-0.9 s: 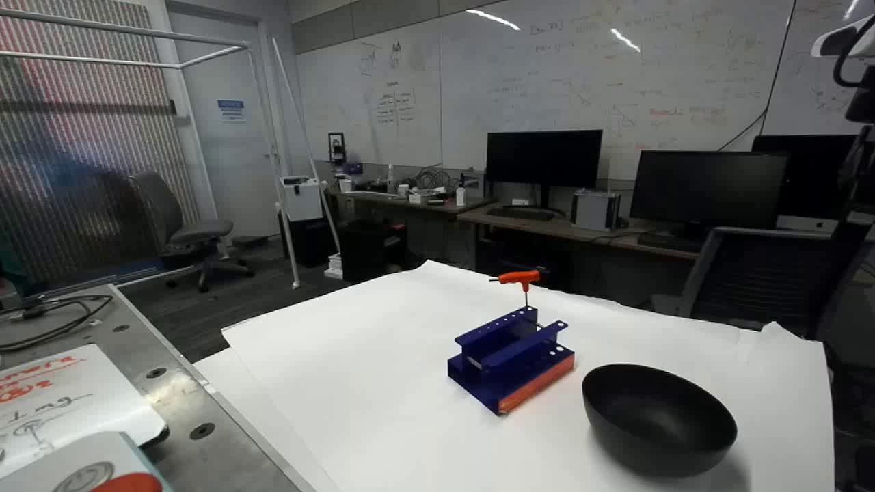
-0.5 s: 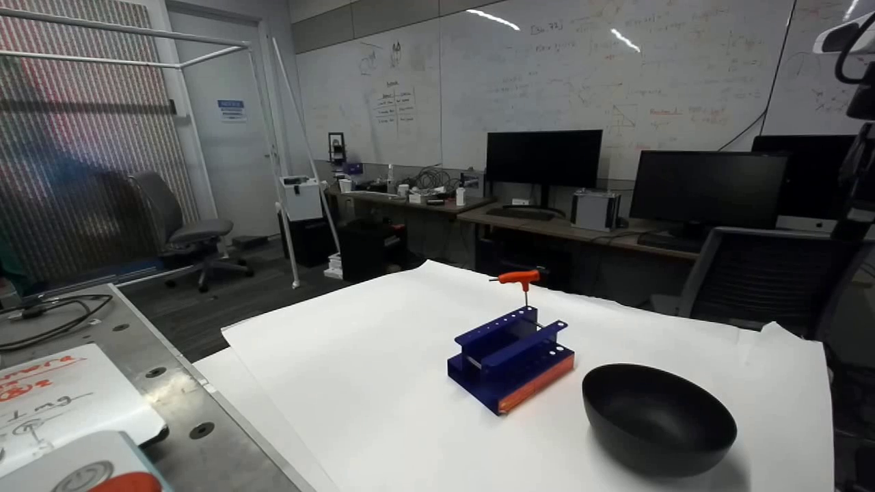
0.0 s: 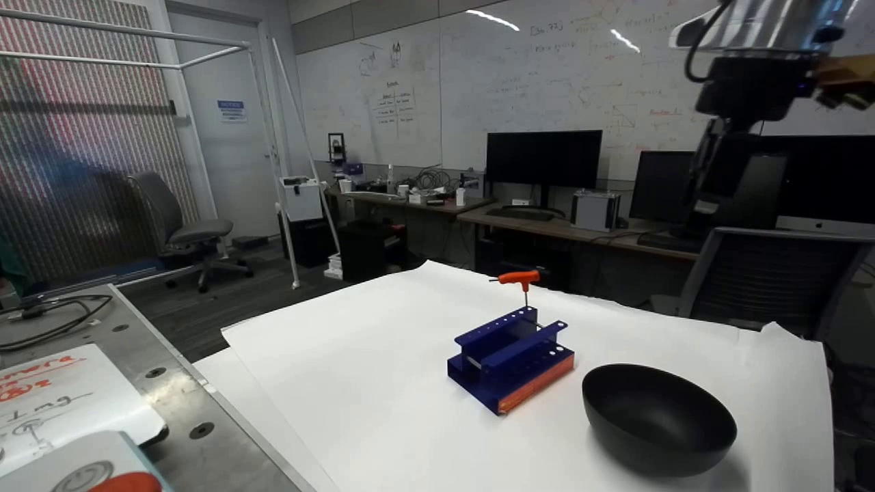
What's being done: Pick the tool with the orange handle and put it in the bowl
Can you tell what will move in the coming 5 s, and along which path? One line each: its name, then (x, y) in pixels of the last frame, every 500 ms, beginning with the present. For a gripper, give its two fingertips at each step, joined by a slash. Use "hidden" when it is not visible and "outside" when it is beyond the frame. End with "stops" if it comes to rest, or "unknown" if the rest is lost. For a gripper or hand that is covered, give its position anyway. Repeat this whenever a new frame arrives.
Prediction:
orange T-handle hex key: (522, 287) (522, 287) (522, 287) (522, 287) (522, 287) (524, 285) (547, 249) (569, 213) (587, 229) (602, 271) (617, 313)
gripper: (692, 208)/(696, 231) (568, 229)/(554, 250) (538, 240)/(516, 260) (530, 259)/(511, 278) (528, 265)/(511, 282) (528, 279)/(521, 288) (532, 277)/(528, 281) (558, 210)/(551, 211) (620, 227)/(611, 229) (639, 273)/(628, 273) (628, 309)/(616, 308)

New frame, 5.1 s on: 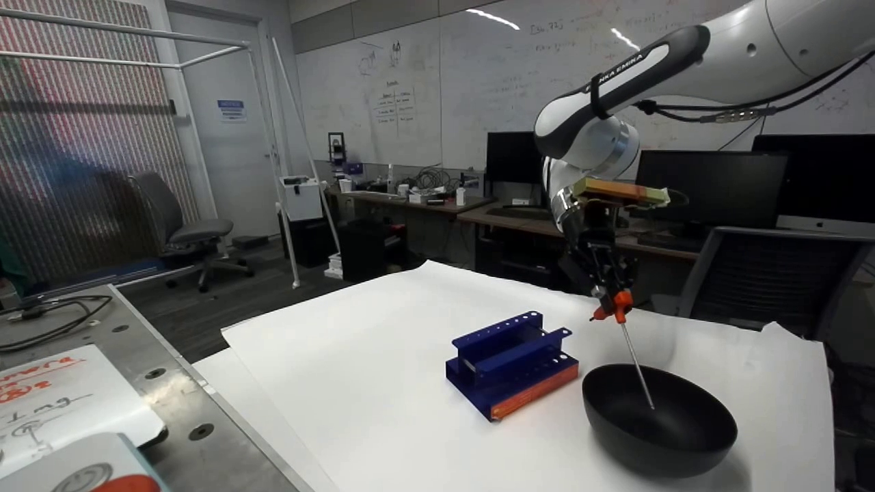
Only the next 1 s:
orange T-handle hex key: (619, 318) (636, 353) (646, 367)
gripper: (627, 315)/(615, 314) (643, 352)/(633, 352) (661, 365)/(638, 370)

